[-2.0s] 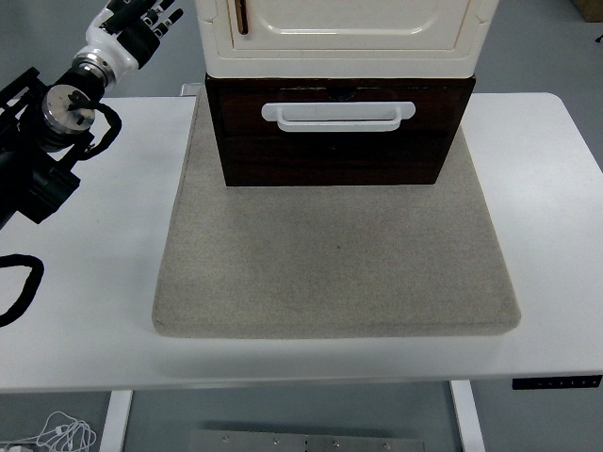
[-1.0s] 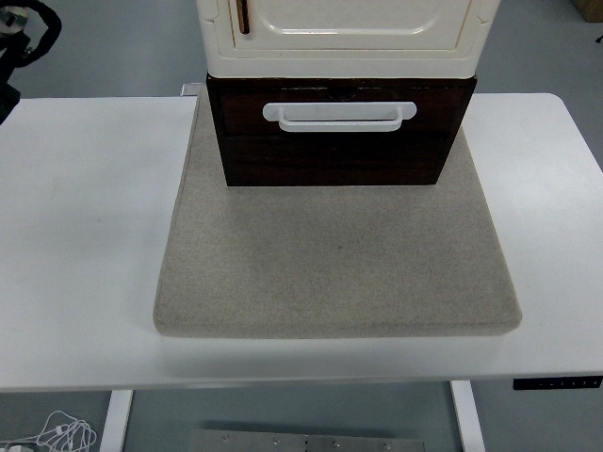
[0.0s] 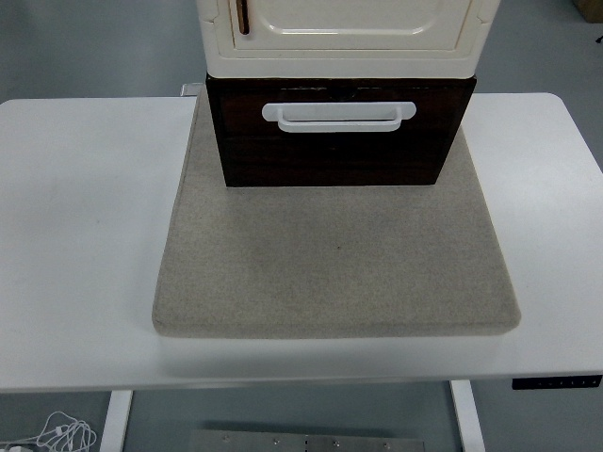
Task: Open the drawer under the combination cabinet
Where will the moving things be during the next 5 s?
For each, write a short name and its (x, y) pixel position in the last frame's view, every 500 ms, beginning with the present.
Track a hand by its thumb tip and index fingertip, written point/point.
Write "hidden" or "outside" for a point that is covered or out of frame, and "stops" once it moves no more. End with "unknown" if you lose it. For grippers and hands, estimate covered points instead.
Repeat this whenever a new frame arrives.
black and white robot hand: outside outside (334, 129)/(416, 50) (311, 152)/(376, 85) (306, 162)/(359, 100) (312, 169)/(360, 107) (318, 172)/(363, 111) (320, 171)/(363, 110) (323, 173)/(366, 113) (325, 175)/(366, 115) (328, 183)/(371, 124)

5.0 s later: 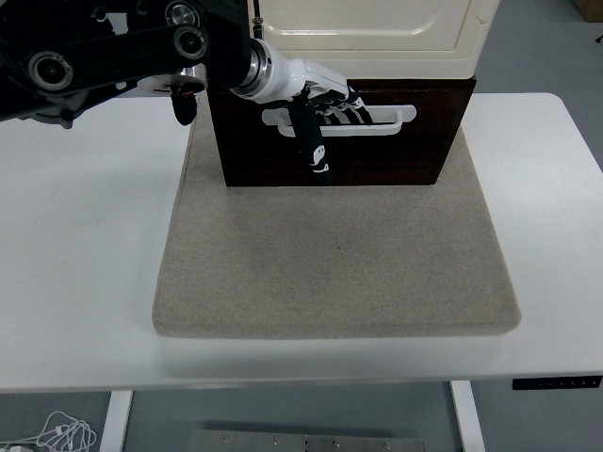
dark wooden drawer with white handle: (340, 116) (341, 123) (342, 129) (343, 134) stops
black and white robot hand: (328, 183)/(370, 123) (330, 193)/(381, 137) (326, 201)/(383, 147) (323, 208)/(387, 156) (320, 205)/(385, 154) (328, 199)/(394, 145) (335, 185)/(401, 126) (328, 164)/(385, 105) (325, 172)/(382, 115) (347, 137)/(405, 77) (383, 68)/(439, 0)

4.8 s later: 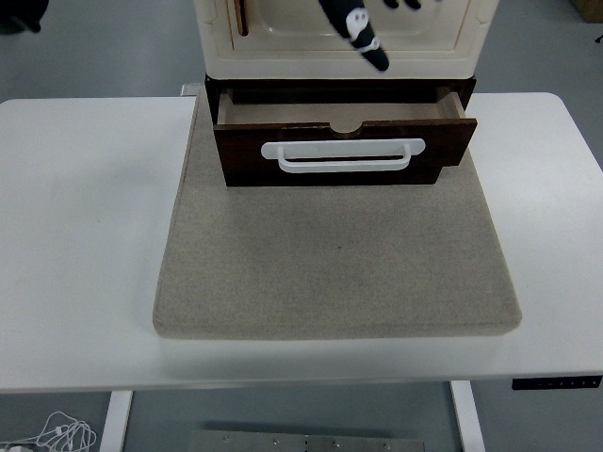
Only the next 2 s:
black and white robot hand: (383, 68)/(439, 0) outside outside outside (85, 0)/(106, 1)

